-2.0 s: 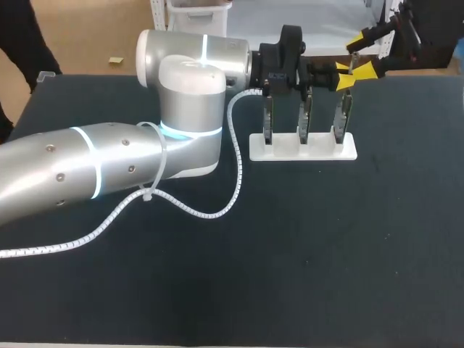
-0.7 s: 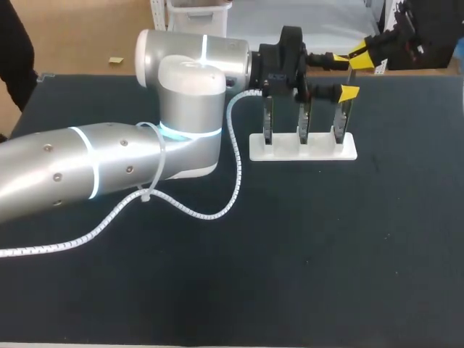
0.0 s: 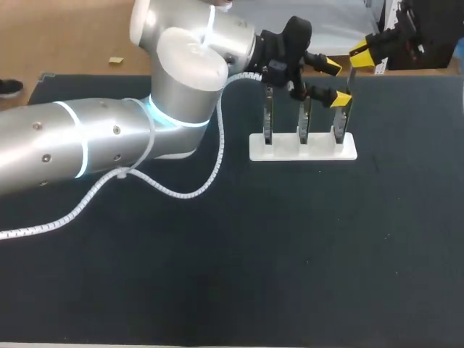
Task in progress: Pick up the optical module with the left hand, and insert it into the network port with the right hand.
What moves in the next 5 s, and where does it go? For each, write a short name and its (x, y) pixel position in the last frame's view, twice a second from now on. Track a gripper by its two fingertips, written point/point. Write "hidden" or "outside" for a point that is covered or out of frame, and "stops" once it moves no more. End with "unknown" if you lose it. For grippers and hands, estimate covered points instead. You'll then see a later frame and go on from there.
small metal optical module: (352, 71) (352, 71) (353, 71) (353, 72) (353, 72) (354, 71) (354, 73) (353, 77) (352, 80) stops
robot's left gripper: (339, 73)/(347, 100) (336, 84)/(344, 110) (336, 89)/(342, 115) (333, 92)/(340, 118) stops
robot's right gripper: (351, 62)/(351, 58) (351, 63)/(350, 58) (351, 63)/(350, 59) (351, 63)/(350, 59) (353, 64)/(352, 59) (354, 63)/(353, 58) (353, 64)/(352, 59) (353, 68)/(352, 64) (351, 74)/(350, 69) (350, 76)/(349, 71) (350, 77)/(349, 73)

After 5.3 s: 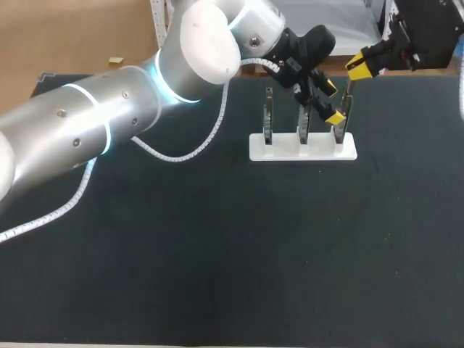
robot's right gripper: (350, 75)/(348, 71) (349, 75)/(348, 71) (349, 75)/(348, 71) (348, 74)/(347, 70) (348, 74)/(347, 70) (349, 74)/(348, 70) (348, 74)/(347, 70) (349, 76)/(348, 71) (349, 79)/(348, 75) (349, 82)/(347, 71) (358, 72)/(353, 55)

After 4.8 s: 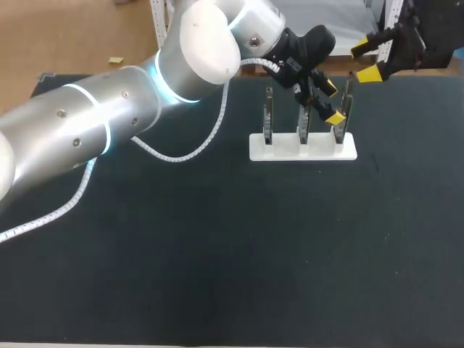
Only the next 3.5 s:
small metal optical module: (349, 86) (349, 86) (349, 87) (348, 91) (347, 96) stops
robot's right gripper: (358, 78)/(352, 56) (354, 68)/(352, 62) (351, 68)/(351, 68) (349, 76)/(349, 76) (348, 85)/(347, 84) (346, 87)/(346, 87) (346, 86)/(346, 86) (348, 77)/(348, 77)

